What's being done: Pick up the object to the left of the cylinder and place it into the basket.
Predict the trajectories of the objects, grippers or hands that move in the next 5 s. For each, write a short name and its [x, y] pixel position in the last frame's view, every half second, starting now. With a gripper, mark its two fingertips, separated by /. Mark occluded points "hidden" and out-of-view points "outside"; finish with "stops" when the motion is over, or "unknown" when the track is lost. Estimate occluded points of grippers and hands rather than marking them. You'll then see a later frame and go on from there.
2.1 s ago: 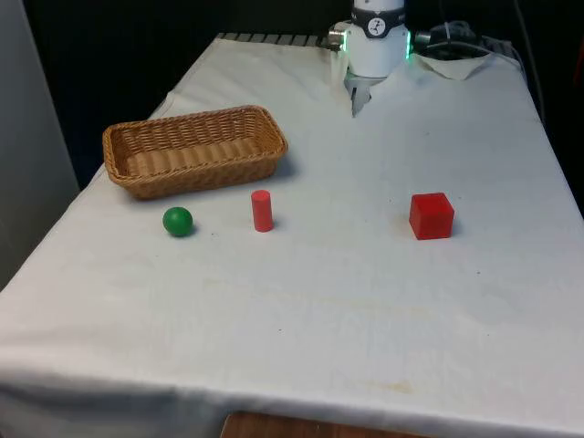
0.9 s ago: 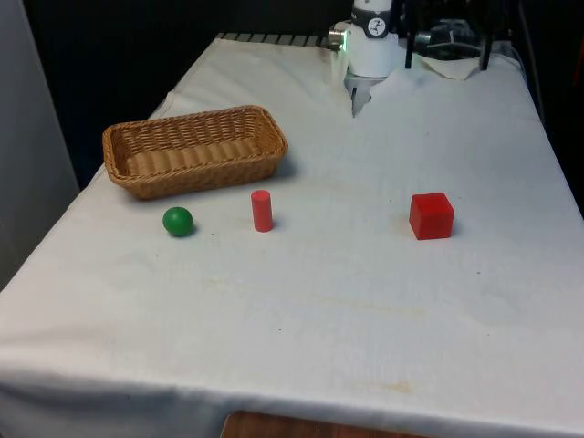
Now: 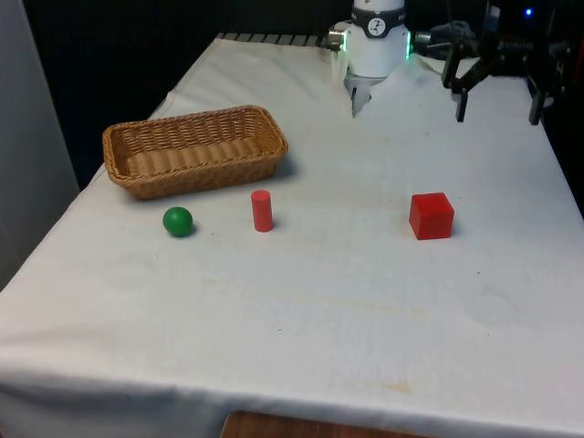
red cube: [432, 216] [432, 216] [432, 216] [431, 216] [427, 216] [423, 210] [419, 196] [404, 174] [380, 159] [355, 146] [334, 130]
robot gripper: [459, 120]/[533, 123] [439, 151]/[509, 154] [420, 180]/[485, 182] [406, 200]/[466, 203] [407, 212]/[453, 215] [405, 213]/[443, 216] [401, 198]/[439, 201] [386, 177]/[424, 179] [361, 162]/[399, 164] [336, 148]/[374, 151] [314, 132]/[352, 135]

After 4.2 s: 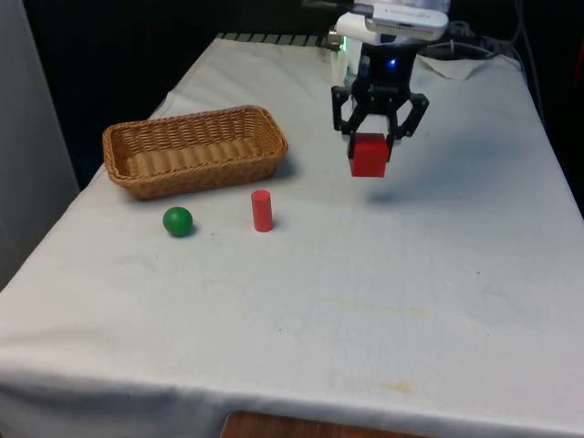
red cube: [369, 155] [347, 139] [325, 123] [303, 108] [273, 107] [245, 109] [219, 115] [206, 124] [206, 132] [205, 141] [202, 142]
robot gripper: [349, 158]/[387, 161] [328, 142]/[365, 145] [306, 126]/[343, 129] [284, 109]/[321, 113] [255, 108]/[291, 113] [226, 109]/[261, 116] [201, 115]/[235, 123] [188, 121]/[221, 131] [187, 128]/[221, 138] [186, 134]/[221, 145] [191, 131]/[235, 143]

